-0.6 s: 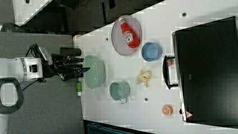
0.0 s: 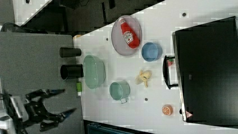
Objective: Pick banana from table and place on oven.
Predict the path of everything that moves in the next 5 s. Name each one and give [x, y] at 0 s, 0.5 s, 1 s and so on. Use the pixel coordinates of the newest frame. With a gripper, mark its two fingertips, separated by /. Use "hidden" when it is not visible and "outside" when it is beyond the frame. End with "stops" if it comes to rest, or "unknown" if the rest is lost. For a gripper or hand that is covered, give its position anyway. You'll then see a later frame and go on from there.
peeled yellow toy banana: [144, 77] [144, 77] [144, 77] [144, 77] [144, 77] [137, 77] [130, 76] [115, 70] [93, 60] [159, 66] [198, 71]
robot gripper: [65, 90]/[77, 108] [90, 84]/[100, 100] [115, 78]/[124, 92] [131, 76]/[140, 88] [136, 78]/[146, 90] [130, 78]/[139, 87] [124, 78]/[132, 85] [108, 73]/[118, 79] [86, 64]/[99, 70] [149, 70]/[160, 78] [179, 73]/[190, 85]

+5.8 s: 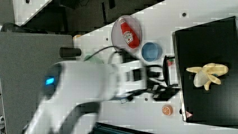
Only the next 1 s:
robot gripper: [163, 74]/[180, 89] [102, 71]/[114, 87] [65, 69]/[74, 86]

